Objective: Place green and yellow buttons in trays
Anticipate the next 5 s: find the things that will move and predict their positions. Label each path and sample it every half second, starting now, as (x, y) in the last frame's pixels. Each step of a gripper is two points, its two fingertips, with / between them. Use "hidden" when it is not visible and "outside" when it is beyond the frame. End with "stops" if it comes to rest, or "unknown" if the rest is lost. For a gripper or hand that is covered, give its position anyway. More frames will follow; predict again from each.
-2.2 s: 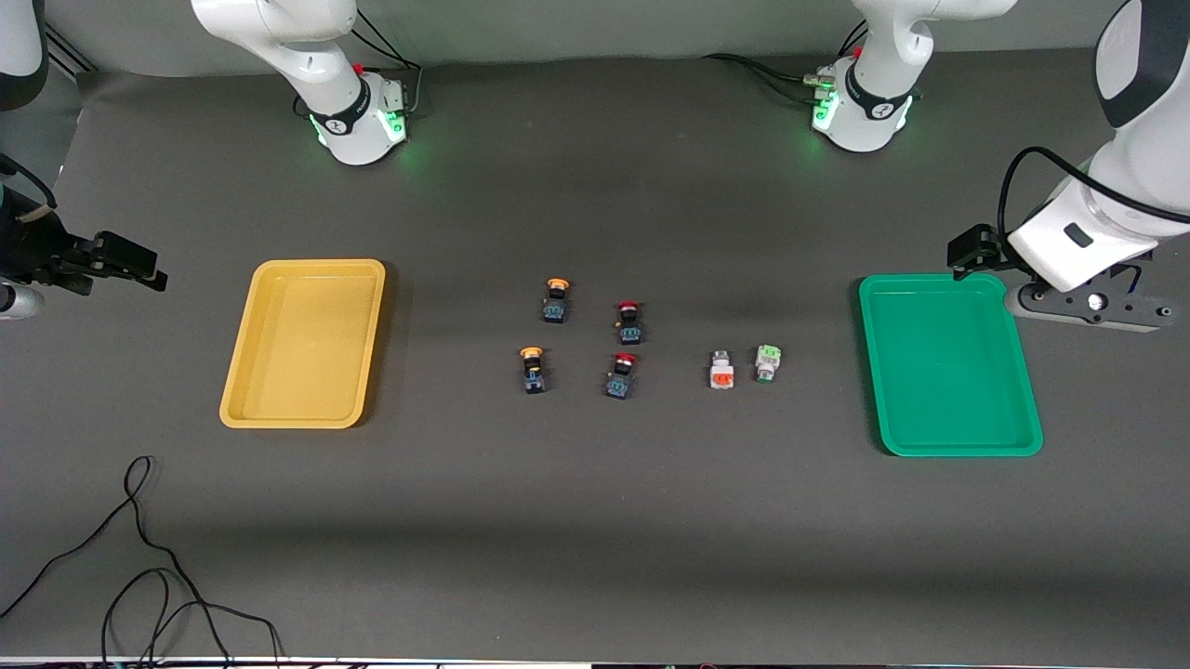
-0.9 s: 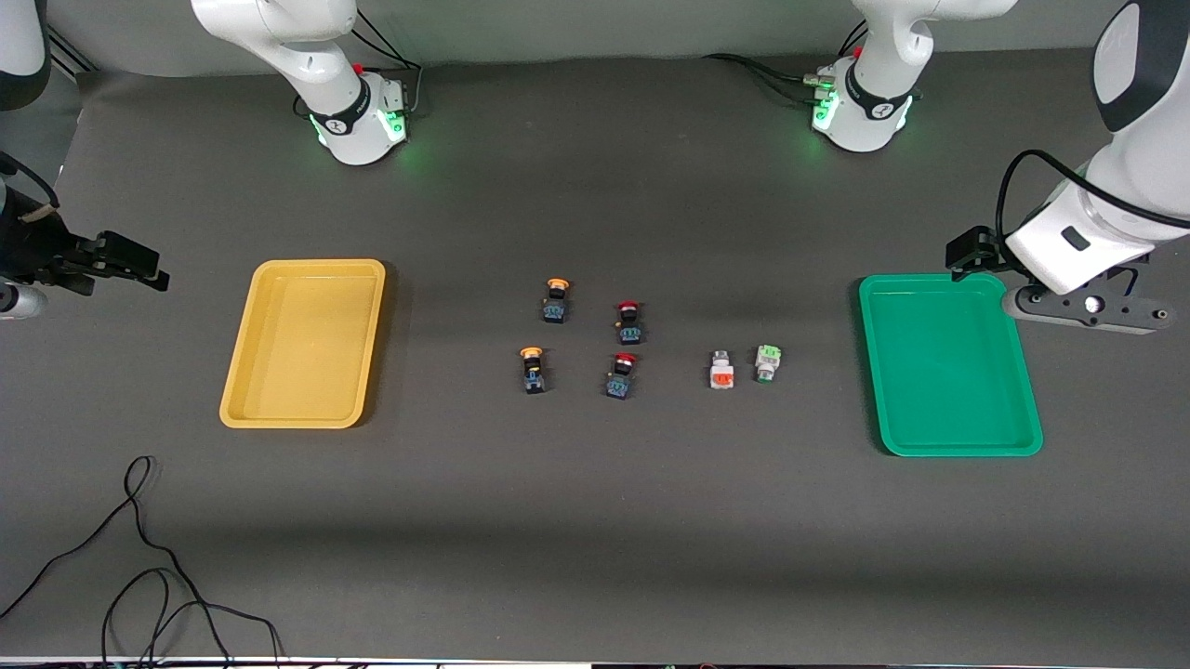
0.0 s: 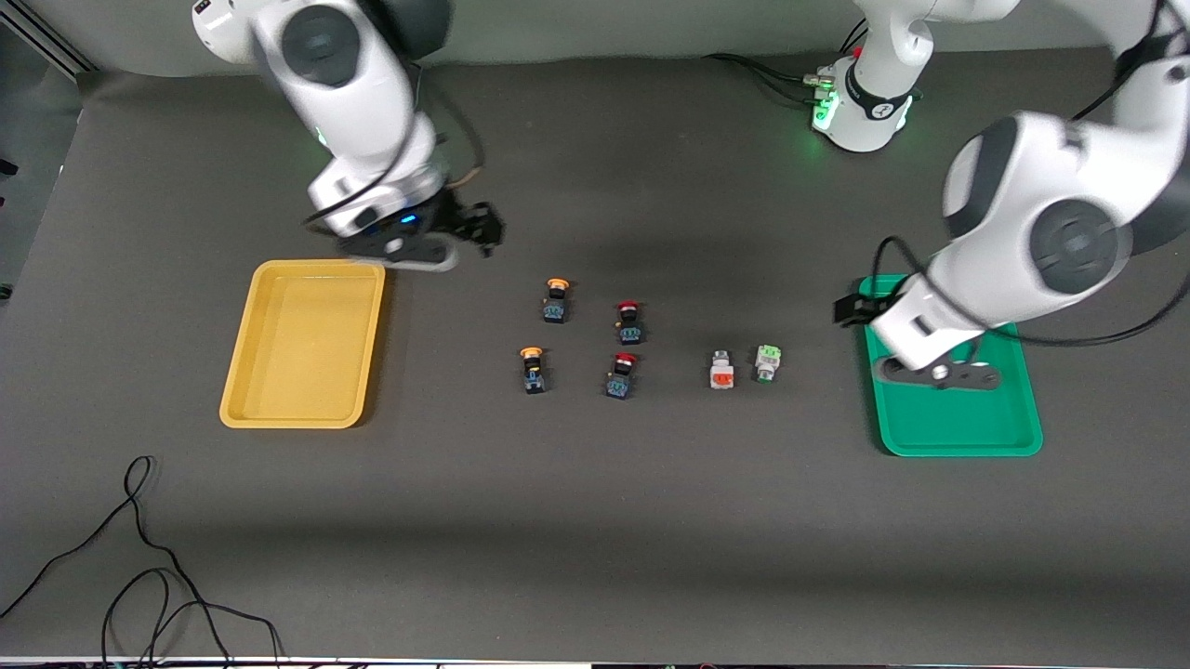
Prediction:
yellow-capped black button: (556, 299) (556, 299) (556, 299) (556, 299) (556, 299) (489, 308) (392, 320) (276, 331) (220, 338) (265, 344) (283, 349)
white and green button: (766, 362) (766, 362) hidden hidden hidden hidden hidden (1012, 349) (1005, 350) (994, 353) (984, 357)
robot's left gripper: (845, 322)/(908, 327) (786, 345)/(842, 349) (758, 357)/(808, 362) (742, 354)/(788, 360) (754, 359)/(775, 361) (797, 338)/(821, 339) (931, 324)/(960, 327) (1015, 341)/(1042, 346) (987, 346)/(1011, 350) (973, 350)/(995, 352) (965, 351)/(999, 352)
robot's right gripper: (424, 246)/(487, 252) (487, 234)/(545, 242) (505, 285)/(556, 290) (524, 304)/(569, 308) (539, 312)/(563, 314) (539, 308)/(560, 310) (454, 311)/(480, 311) (237, 359)/(263, 352) (211, 358)/(234, 353) (262, 357)/(282, 354) (259, 370)/(297, 363)

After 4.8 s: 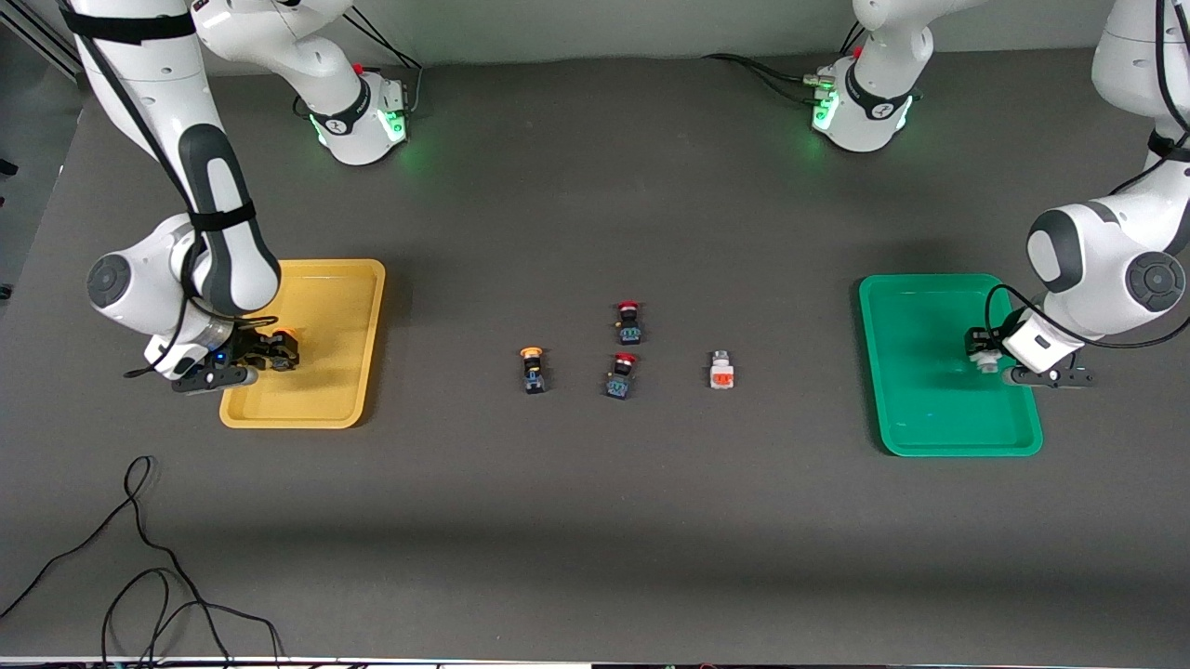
yellow-capped black button: (534, 368) (534, 368) (534, 368) (534, 368) (534, 368) hidden hidden hidden (454, 320) (295, 326) (293, 335)
white and orange button: (721, 370) (721, 370) (721, 370) (721, 370) (721, 370) (721, 370) hidden hidden (770, 333) (935, 339) (971, 351)
robot's left gripper: (969, 351)/(993, 352) (960, 347)/(1010, 350) (964, 318)/(1023, 325) (851, 324)/(907, 329) (747, 350)/(801, 351) (706, 362)/(753, 363) (702, 368)/(740, 368) (712, 373)/(732, 371) (772, 332)/(798, 330) (919, 329)/(947, 331) (967, 350)/(992, 354)
robot's right gripper: (265, 364)/(294, 359) (218, 387)/(267, 375) (227, 395)/(289, 383) (431, 369)/(490, 360) (495, 372)/(551, 364) (503, 399)/(551, 394) (526, 393)/(545, 392) (523, 379)/(540, 378) (449, 355)/(470, 354) (292, 357)/(313, 353) (279, 366)/(297, 363)

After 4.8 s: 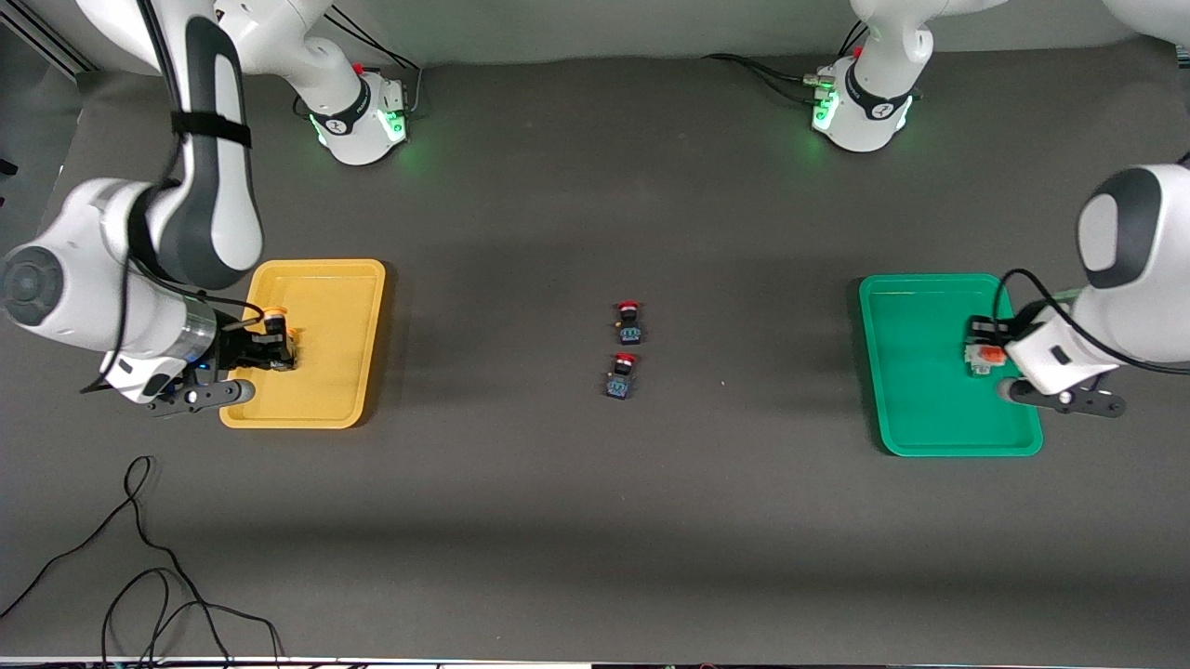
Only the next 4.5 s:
yellow-capped black button: (275, 334) (313, 336) (325, 340) (335, 343) stops
white and orange button: (989, 347) (952, 355) (935, 354) (919, 353) stops
robot's left gripper: (968, 339)/(995, 343) (936, 351)/(959, 355) (908, 348)/(929, 350) (900, 351)/(930, 352) (918, 344)/(972, 346) (995, 290)/(1069, 294) (1005, 290)/(1086, 297) (991, 295)/(1070, 303) (983, 294)/(1064, 304) (977, 293)/(1056, 302)
robot's right gripper: (270, 363)/(289, 359) (305, 357)/(322, 355) (325, 359)/(342, 357) (311, 366)/(352, 361) (269, 372)/(323, 364) (216, 358)/(279, 344) (158, 335)/(230, 321) (128, 313)/(200, 303) (99, 280)/(168, 273) (79, 277)/(150, 272)

